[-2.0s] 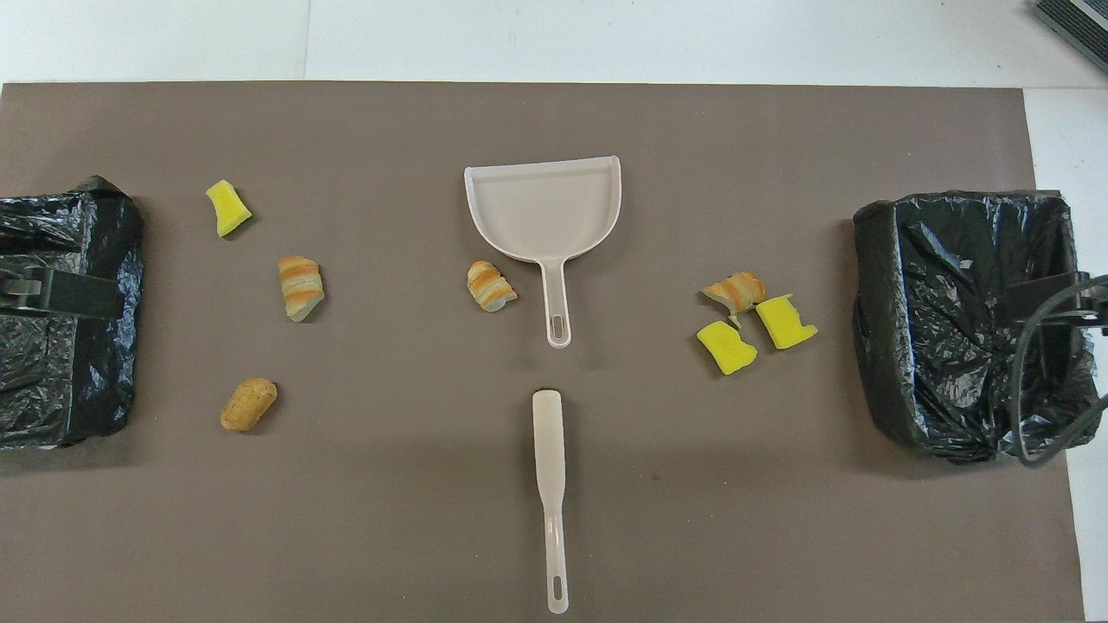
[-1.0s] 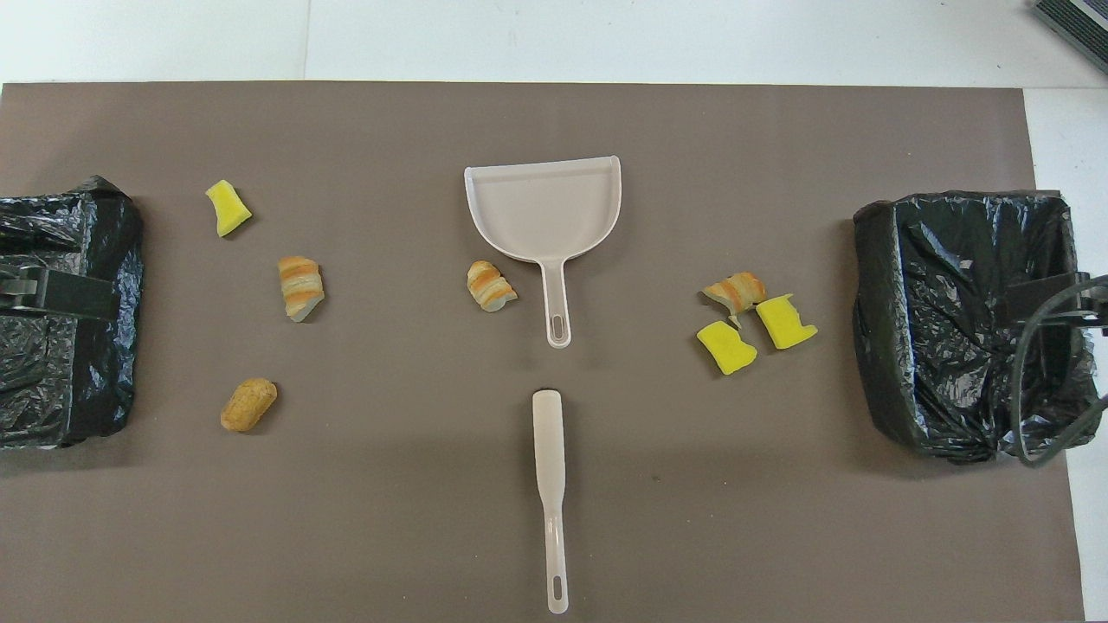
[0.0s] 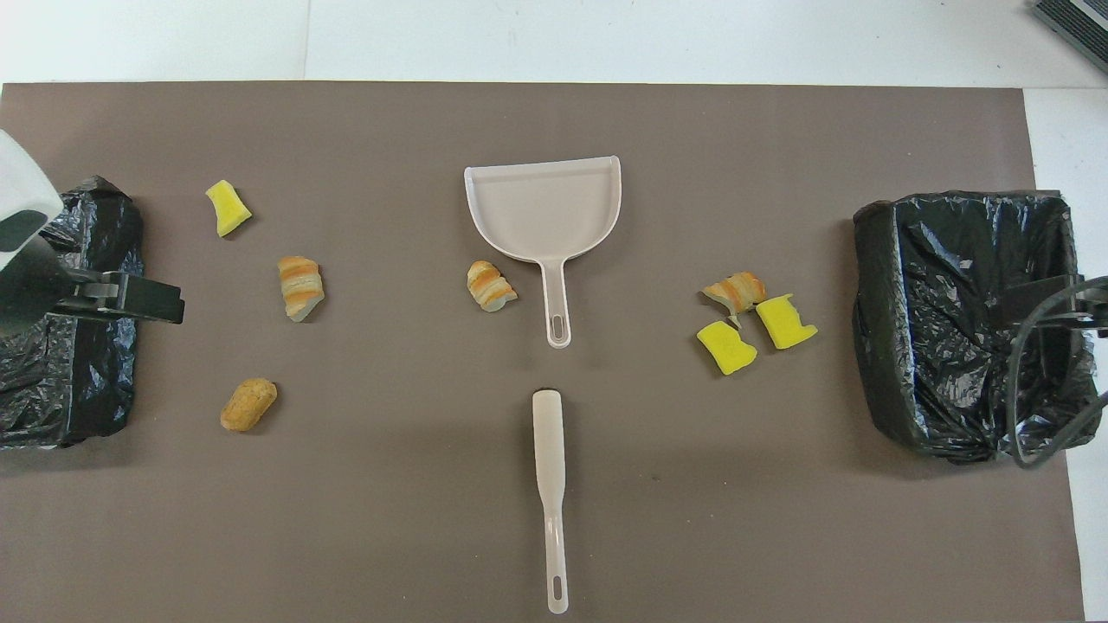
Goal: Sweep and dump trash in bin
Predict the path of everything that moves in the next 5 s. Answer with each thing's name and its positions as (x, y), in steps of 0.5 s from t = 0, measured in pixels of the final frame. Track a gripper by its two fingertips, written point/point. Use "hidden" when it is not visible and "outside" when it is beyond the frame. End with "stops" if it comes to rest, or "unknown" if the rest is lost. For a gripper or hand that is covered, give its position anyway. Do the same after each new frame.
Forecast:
beige dustpan: (545, 218) (545, 218) (545, 218) (545, 218) (545, 218) (545, 218) (543, 216) (571, 203) (623, 222) (642, 276) (624, 310)
beige hand brush: (551, 493) (551, 493) (551, 493) (551, 493) (551, 493) (551, 493) (551, 493) (551, 493) (548, 493) (511, 461) (444, 398)
robot's left gripper: (173, 309)/(74, 304) (300, 307)/(210, 305) (418, 351)/(338, 348) (485, 437)/(411, 433) (562, 509)/(493, 502) (585, 530)/(519, 523) (577, 530)/(531, 525) (574, 532)/(532, 528) (557, 533)/(539, 531) (534, 514)/(515, 515) (453, 436)/(434, 438)
robot's right gripper: (1101, 324)/(1001, 317) (1002, 288)/(910, 287) (803, 270)/(727, 257) (670, 273)/(600, 262) (589, 281)/(523, 281) (587, 289)/(526, 300) (568, 295)/(547, 299) (610, 284)/(588, 289) (716, 278)/(695, 294) (754, 277)/(748, 301) (735, 283)/(738, 306)

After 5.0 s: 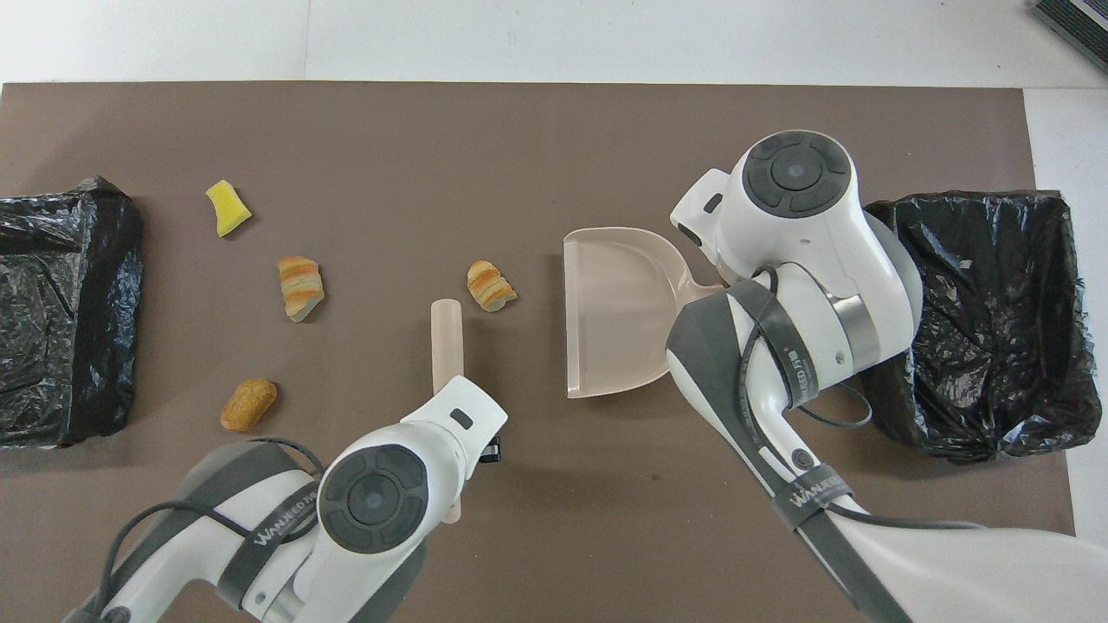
beige dustpan: (627, 308) (601, 328) (583, 329) (583, 329) (583, 329) (575, 324) stops
beige hand brush: (448, 405) (396, 332) (464, 346) (483, 352) (379, 327) (240, 271) (196, 244) (215, 263) (300, 317) (301, 320) (246, 377)
small striped bread piece: (492, 286) (492, 286) (510, 299) (567, 351) (578, 362) (570, 357) stops
large striped bread piece: (301, 287) (301, 287) (301, 287) (301, 287) (301, 287) (301, 287) (301, 287) (314, 303) (350, 344) (364, 356) (365, 356)
yellow sponge scrap: (227, 208) (227, 208) (227, 208) (227, 208) (227, 208) (227, 208) (233, 214) (268, 246) (345, 296) (343, 274) hidden
robot's left gripper: (463, 443)/(444, 445) (391, 369)/(373, 366) (456, 378)/(440, 373) (501, 398)/(483, 394) (396, 366)/(376, 368) (247, 310)/(227, 313) (163, 260)/(144, 257) (183, 302)/(167, 295) (291, 352)/(274, 345) (317, 355)/(298, 354) (268, 391)/(249, 402)
robot's right gripper: (741, 281)/(743, 304) (708, 312)/(708, 334) (689, 319)/(688, 341) (690, 319)/(689, 342) (689, 320)/(688, 342) (680, 317)/(678, 339) stops

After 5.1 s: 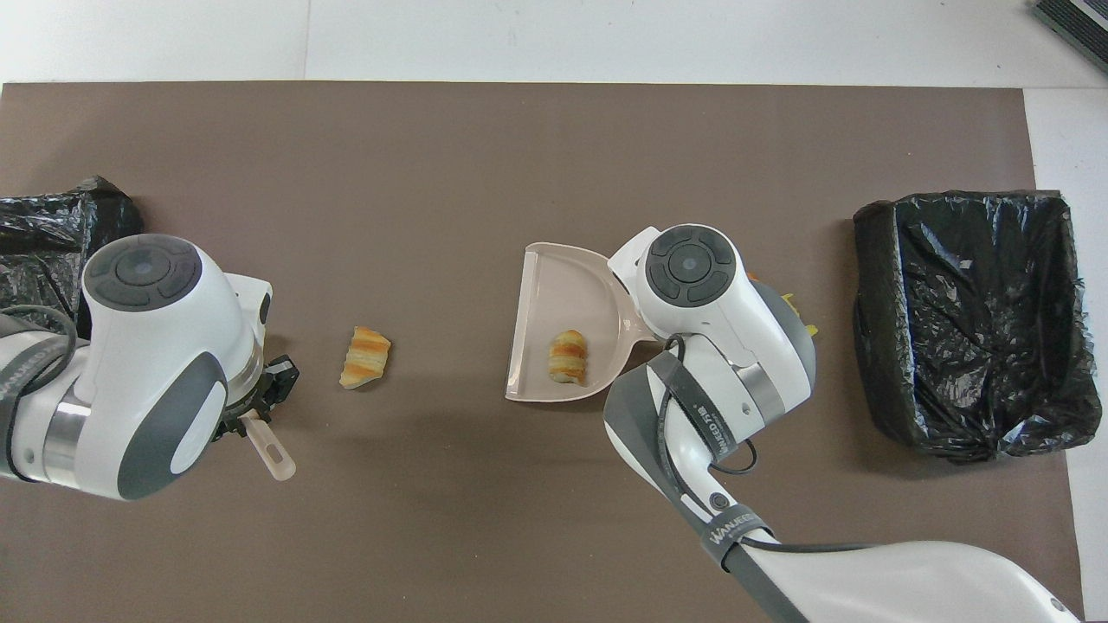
beige dustpan: (573, 324) (573, 324) (573, 324) (573, 324) (573, 324) (573, 324) (573, 324) (594, 300) (714, 243) (928, 253) (1081, 300)
beige hand brush: (234, 391) (231, 456) (268, 443) (332, 409) (443, 394) (517, 403) (495, 389) (442, 360) (448, 386) (499, 462) (513, 490)
small striped bread piece: (568, 356) (568, 356) (568, 356) (568, 356) (573, 356) (587, 354) (595, 344) (612, 322) (725, 279) (936, 298) (1091, 339)
large striped bread piece: (365, 356) (365, 356) (374, 355) (412, 348) (508, 323) (581, 301) (583, 303) (601, 279) (721, 224) (933, 236) (1081, 277)
yellow sponge scrap: hidden hidden (277, 355) (356, 322) (482, 324) (578, 354) (591, 344) (607, 321) (729, 269) (949, 284) (1094, 321)
golden brown nugget: hidden (254, 403) (293, 387) (368, 363) (478, 359) (555, 369) (560, 366) (574, 342) (684, 287) (892, 300) (1047, 347)
robot's left gripper: (260, 411)/(242, 422) (260, 487)/(243, 501) (297, 471)/(280, 481) (342, 439)/(325, 444) (456, 427)/(440, 429) (550, 444)/(533, 445) (515, 425)/(498, 428) (459, 395)/(441, 398) (450, 411)/(431, 414) (529, 507)/(511, 510) (530, 523)/(512, 526)
robot's right gripper: (679, 318)/(677, 340) (679, 318)/(677, 340) (679, 318)/(677, 340) (679, 318)/(677, 340) (679, 318)/(678, 340) (680, 319)/(679, 340) (680, 319)/(679, 341) (693, 309)/(690, 331) (813, 267)/(805, 291) (1074, 288)/(1063, 313) outside

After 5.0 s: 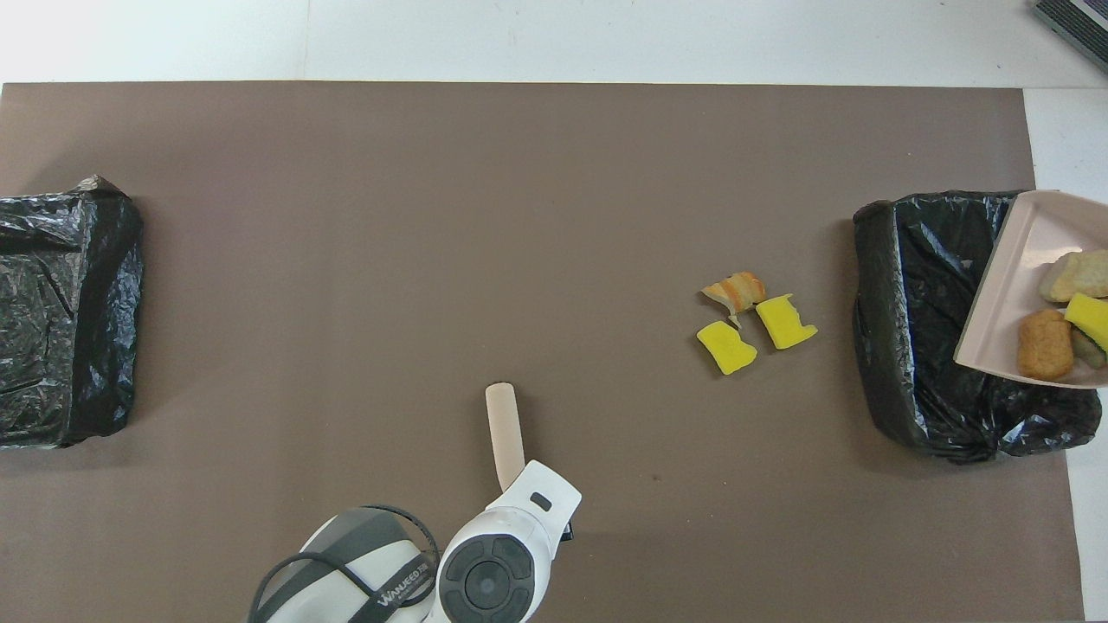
beige dustpan: (1079, 298) (1103, 320) (1084, 320) (1102, 324) (1100, 329) (1019, 304) (848, 237) (674, 210) (543, 195) (520, 209) (518, 215)
small striped bread piece: (1091, 339) hidden (1086, 333) (1010, 353) (983, 360) (983, 360) hidden (983, 360) stops
large striped bread piece: (1079, 275) (1097, 295) (1045, 287) (999, 289) (983, 289) (983, 289) hidden (983, 289) stops
yellow sponge scrap: (1092, 320) (1104, 331) (1070, 336) (984, 342) (954, 344) (954, 344) hidden (954, 344) stops
golden brown nugget: (1044, 344) (1072, 365) (1050, 369) (990, 385) (969, 391) (969, 391) hidden (969, 391) stops
robot's left gripper: (530, 523)/(512, 526) (522, 461)/(463, 481) (440, 355)/(371, 371) (315, 303)/(240, 308) (202, 282)/(117, 283) (153, 277)/(60, 277) (140, 276)/(46, 277) (126, 276)/(28, 273) (131, 277)/(33, 272) (127, 279)/(26, 272) (118, 279)/(16, 274)
robot's right gripper: outside outside outside outside outside outside (946, 319)/(919, 334) (699, 300)/(673, 300) (562, 280)/(537, 280) (540, 284)/(518, 285) (561, 284)/(502, 287)

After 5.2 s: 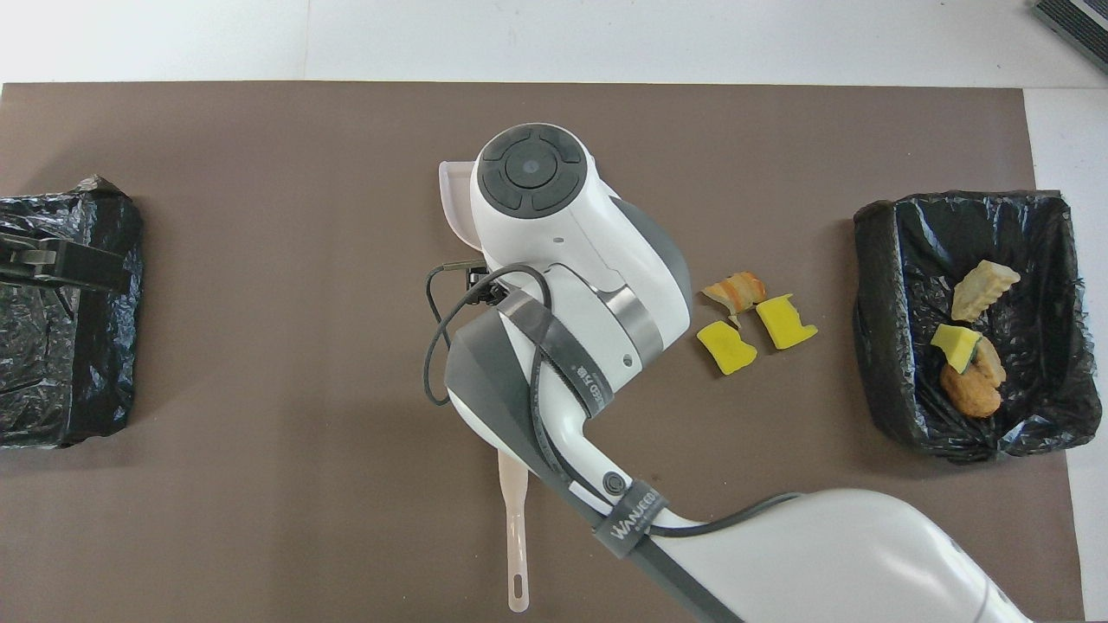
beige hand brush: (514, 493) (514, 493) (514, 493) (514, 493) (519, 489) (597, 468) (721, 413) (823, 354) (828, 350) (810, 353) (768, 357)
torn croissant piece: (736, 292) (736, 292) (736, 292) (736, 292) (736, 292) (736, 292) (736, 292) (736, 292) (736, 292) (735, 292) (709, 293)
yellow sponge scrap: (725, 348) (725, 348) (725, 348) (725, 348) (725, 348) (725, 348) (725, 348) (725, 348) (725, 348) (725, 348) (695, 350)
yellow sponge scrap: (784, 322) (784, 322) (784, 322) (784, 322) (784, 322) (784, 322) (784, 322) (784, 322) (784, 322) (776, 325) (733, 333)
robot's left gripper: (116, 279)/(14, 274) (117, 280)/(15, 275) (117, 280)/(15, 275) (117, 280)/(15, 275) (118, 281)/(16, 275) (199, 287)/(102, 270) (351, 272)/(269, 250) (494, 279)/(424, 269) (548, 299)/(483, 293) (556, 309)/(502, 307) (535, 303)/(513, 302)
robot's right gripper: (576, 298)/(503, 301) (577, 436)/(497, 443) (562, 534)/(492, 539) (554, 548)/(501, 553) (533, 543)/(515, 545) (603, 530)/(582, 530) (743, 461)/(722, 460) (868, 405)/(847, 408) (863, 398)/(843, 402) (845, 396)/(826, 401) (791, 408)/(772, 411)

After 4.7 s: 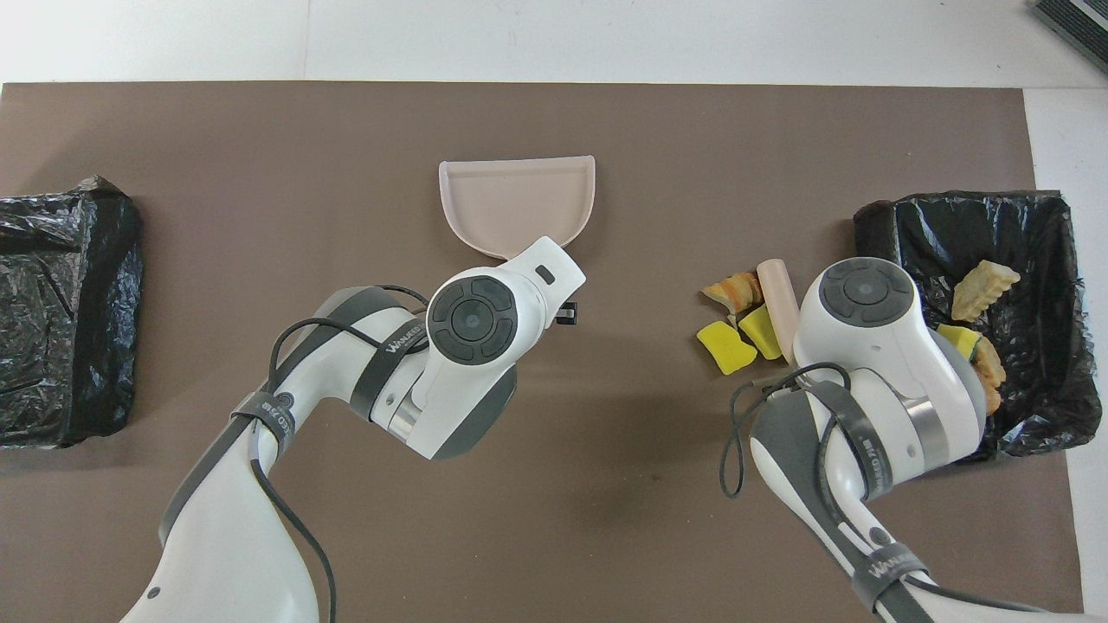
beige dustpan: (518, 216) (520, 209) (482, 182) (447, 196) (444, 266) (460, 314) (494, 327) (507, 329) (512, 327) (493, 314) (459, 298)
beige hand brush: (795, 358) (750, 356) (753, 350) (746, 355) (725, 371) (679, 388) (613, 400) (575, 398) (604, 403) (667, 418) (653, 443)
torn croissant piece: (734, 292) (692, 294) (691, 294) (687, 296) (672, 304) (631, 315) (571, 326) (535, 329) (538, 327) (519, 314) (485, 299)
yellow sponge scrap: (725, 348) (675, 351) (670, 351) (667, 351) (653, 351) (612, 359) (540, 370) (494, 366) (496, 362) (474, 348) (440, 336)
yellow sponge scrap: (765, 331) (711, 334) (710, 332) (706, 335) (693, 347) (652, 360) (585, 369) (539, 365) (551, 363) (530, 353) (493, 339)
robot's left gripper: (549, 306)/(506, 305) (528, 298)/(506, 297) (460, 272)/(438, 265) (373, 266)/(354, 251) (312, 306)/(305, 283) (351, 342)/(347, 320) (387, 354)/(385, 331) (398, 353)/(396, 331) (403, 352)/(400, 329) (382, 339)/(379, 317) (310, 317)/(309, 293)
robot's right gripper: (823, 404)/(804, 408) (770, 407)/(752, 409) (774, 400)/(755, 402) (773, 404)/(754, 407) (768, 416)/(750, 419) (699, 440)/(682, 442) (624, 455)/(606, 454) (576, 456)/(559, 454) (625, 466)/(605, 467) (699, 490)/(675, 492) (654, 516)/(632, 516)

